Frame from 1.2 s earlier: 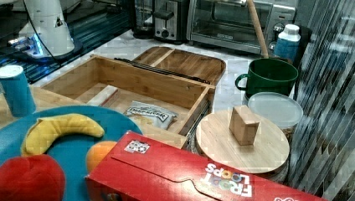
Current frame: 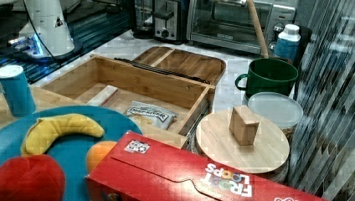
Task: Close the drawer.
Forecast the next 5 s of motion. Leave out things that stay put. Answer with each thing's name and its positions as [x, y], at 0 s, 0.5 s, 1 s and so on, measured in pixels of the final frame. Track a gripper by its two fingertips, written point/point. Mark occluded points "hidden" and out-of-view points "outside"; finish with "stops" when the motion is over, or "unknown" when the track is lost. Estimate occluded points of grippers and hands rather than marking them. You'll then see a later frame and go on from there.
wooden drawer with black handle: [132, 100] [132, 100] [132, 100] [132, 100] [132, 100] [132, 100] [128, 104] [117, 114] [105, 124] [94, 135] [82, 146]
black robot gripper: outside outside [194, 47]/[196, 48] [182, 56]/[185, 57] [163, 71]/[166, 71] [162, 72]/[165, 72] [157, 75]/[161, 76] [147, 83]/[152, 84] [138, 93]/[143, 94] [129, 104]/[134, 105] [119, 114]/[125, 115]

